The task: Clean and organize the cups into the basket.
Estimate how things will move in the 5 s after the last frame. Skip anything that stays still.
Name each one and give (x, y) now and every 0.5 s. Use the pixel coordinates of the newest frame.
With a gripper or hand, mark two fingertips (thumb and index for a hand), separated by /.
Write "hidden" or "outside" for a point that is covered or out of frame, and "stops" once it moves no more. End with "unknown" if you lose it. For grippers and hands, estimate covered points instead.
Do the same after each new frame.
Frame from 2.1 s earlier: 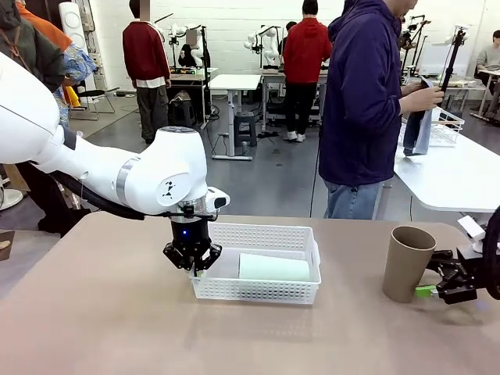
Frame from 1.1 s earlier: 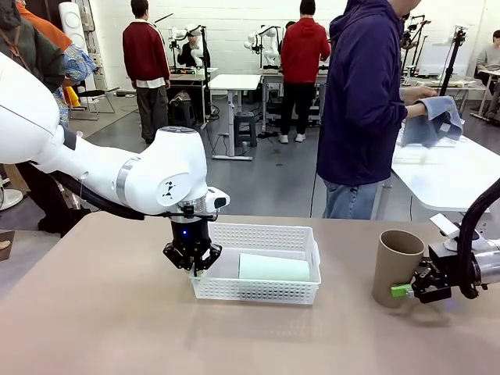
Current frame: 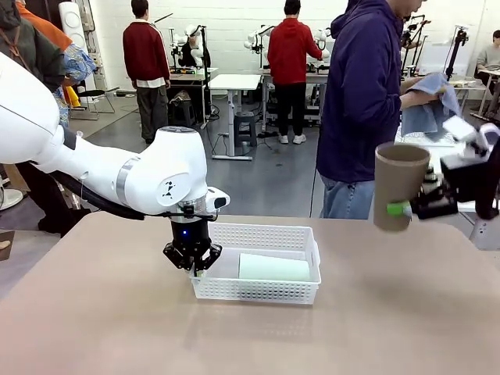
brown cup: (399, 187) (395, 171) (359, 164) (298, 204) (283, 231) (273, 235) (270, 241) (268, 251) stops
blue cloth: (429, 106) (432, 103) (430, 99) (433, 113) (429, 120) (422, 112) (417, 107) (414, 106) (414, 107) (416, 108) (421, 111)
hand on the left: (424, 77)/(430, 82) (419, 80)/(426, 83) outside outside outside outside outside (410, 80)/(415, 84) outside outside (406, 84)/(413, 92)
hand on the right: (434, 91)/(444, 91) (429, 84)/(437, 79) outside outside outside outside outside (422, 88)/(433, 90) outside outside (437, 80)/(445, 91)
robot's right gripper: (380, 198)/(387, 217) (378, 176)/(382, 193) (359, 171)/(364, 191) (289, 207)/(296, 226) (284, 240)/(292, 258) (275, 240)/(280, 258) (269, 241)/(273, 260) (270, 239)/(275, 261) (270, 234)/(275, 256) (303, 170)/(309, 190) (407, 165)/(423, 186)

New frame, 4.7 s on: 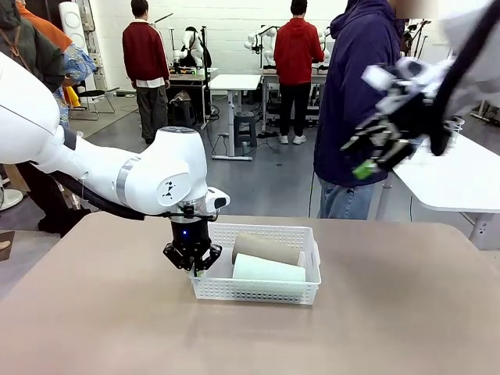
brown cup: hidden (417, 91) (422, 101) (427, 125) (416, 229) (412, 266) stops
blue cloth: (418, 108) (425, 113) (429, 117) (418, 123) (419, 125) (417, 125) (412, 118) (399, 113) (396, 112) (398, 112) (405, 115)
hand on the left: outside (408, 85)/(415, 93) (416, 89)/(423, 96) (422, 95)/(429, 98) (420, 106)/(434, 102) (416, 109)/(431, 102) (410, 102)/(424, 98) (403, 87)/(409, 91) (398, 87)/(404, 91) (401, 87)/(408, 90) (415, 87)/(421, 88)
hand on the right: outside (437, 80)/(446, 91) (435, 83)/(451, 96) (437, 108)/(450, 124) (428, 195)/(414, 211) (416, 224)/(404, 248) (444, 149)/(458, 157) (407, 92)/(414, 96) (403, 91)/(410, 95) (406, 92)/(413, 96) (413, 95)/(419, 98)
robot's right gripper: (341, 155)/(350, 175) (440, 174)/(458, 196) (491, 201)/outside (496, 211)/outside (495, 211)/outside (495, 211)/outside (495, 211)/outside (487, 238)/(496, 263) (462, 272)/(469, 297) (439, 266)/(446, 290) (421, 269)/(430, 292)

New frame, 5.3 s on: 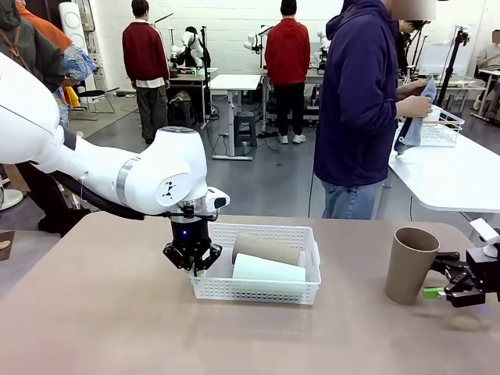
brown cup: (411, 266) (405, 268) (399, 270) (398, 271) (401, 235) (400, 152) (400, 139) (399, 140) (325, 160) (293, 198) (282, 224)
blue cloth: (415, 116) (424, 120) (441, 128) (467, 122) (445, 155) (440, 168) (443, 171) (446, 172) (450, 159) (453, 164) (456, 170)
hand on the left: (425, 82)/(430, 85) (438, 77)/(442, 80) (448, 86)/(451, 88) (442, 90)/(445, 95) (424, 119)/(428, 124) outside outside outside (438, 133)/(444, 124) outside outside
hand on the right: (427, 98)/(431, 102) (447, 113)/(451, 118) (483, 103)/(487, 107) (487, 100)/(492, 105) (460, 138)/(463, 148) (466, 166)/(471, 177) (471, 172)/(475, 183) (445, 167)/(450, 173) (444, 157)/(449, 167) (458, 160)/(465, 168) (466, 165)/(474, 171)
robot's right gripper: (412, 269)/(423, 292) (396, 271)/(408, 295) (377, 279)/(381, 290) (377, 280)/(381, 289) (381, 252)/(389, 270) (382, 147)/(385, 158) (381, 157)/(384, 167) (382, 152)/(385, 163) (325, 166)/(330, 182) (290, 222)/(298, 239) (287, 235)/(294, 251)

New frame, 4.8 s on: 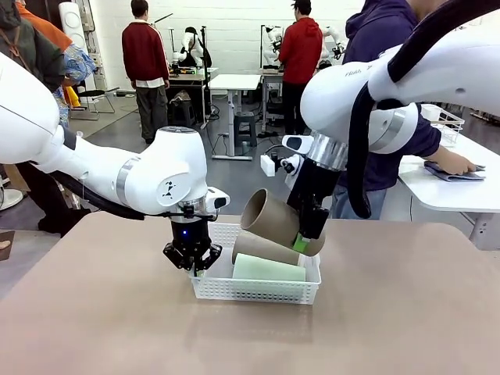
brown cup: (282, 223) (282, 226) (283, 233) (280, 240) (278, 244) stops
hand on the right: (468, 164)/(476, 170) (462, 166)/(470, 173) (407, 185)/(414, 190) (373, 198)/(381, 202) (369, 198)/(376, 201) (365, 199)/(369, 204) (369, 209)/(376, 212) (372, 213)/(381, 216) (373, 211)/(383, 215) stops
robot's right gripper: (287, 233)/(295, 250) (288, 235)/(294, 251) (289, 242)/(295, 259) (289, 238)/(295, 258) (290, 236)/(296, 257) (293, 207)/(297, 227) (312, 179)/(316, 199) (386, 160)/(394, 178) (439, 174)/(446, 189) (452, 179)/(459, 192) (451, 179)/(459, 192)

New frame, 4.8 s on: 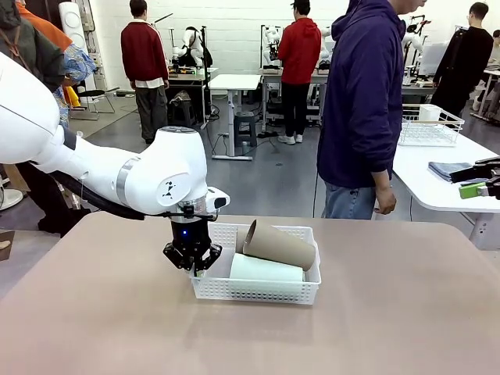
white perforated basket: (257, 264) (257, 264) (257, 264) (257, 264) (257, 264) (255, 263) (246, 258) (226, 255) (162, 255) (122, 258) (109, 254)
pale mint cup: (266, 272) (266, 272) (266, 272) (266, 272) (266, 272) (264, 271) (256, 267) (236, 264) (170, 265) (129, 269) (117, 264)
brown cup: (270, 248) (270, 248) (270, 248) (270, 248) (270, 248) (268, 247) (261, 244) (243, 242) (183, 242) (148, 245) (136, 240)
brown cup: (279, 245) (279, 245) (279, 245) (279, 245) (279, 245) (277, 245) (270, 241) (251, 238) (190, 238) (150, 240) (137, 236)
robot's left gripper: (196, 281)/(194, 280) (196, 281)/(194, 280) (196, 281)/(194, 280) (196, 281)/(194, 280) (196, 281)/(194, 280) (196, 281)/(194, 280) (196, 281)/(194, 280) (174, 266)/(172, 265) (96, 260)/(95, 260) (48, 266)/(46, 265) (40, 262)/(39, 262)
robot's right gripper: (451, 179)/(459, 192) (451, 179)/(459, 192) (453, 180)/(460, 192) outside outside outside stops

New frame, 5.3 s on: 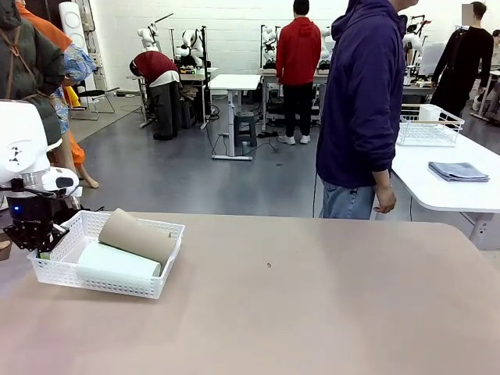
white perforated basket: (109, 255) (107, 255) (101, 253) (92, 252) (90, 254) stops
pale mint cup: (118, 265) (115, 265) (109, 262) (101, 262) (99, 264) stops
brown cup: (136, 241) (134, 241) (129, 238) (120, 237) stops
brown cup: (137, 237) (134, 237) (128, 235) (118, 233) (115, 234) stops
robot's left gripper: (40, 264)/(39, 263) (40, 264)/(38, 263) (35, 263)/(33, 263) (24, 266)/(22, 266) (38, 269)/(7, 266) (37, 266)/(9, 263) (40, 251)/(3, 246) (21, 228)/outside (14, 236)/outside (14, 235)/outside (10, 185)/outside

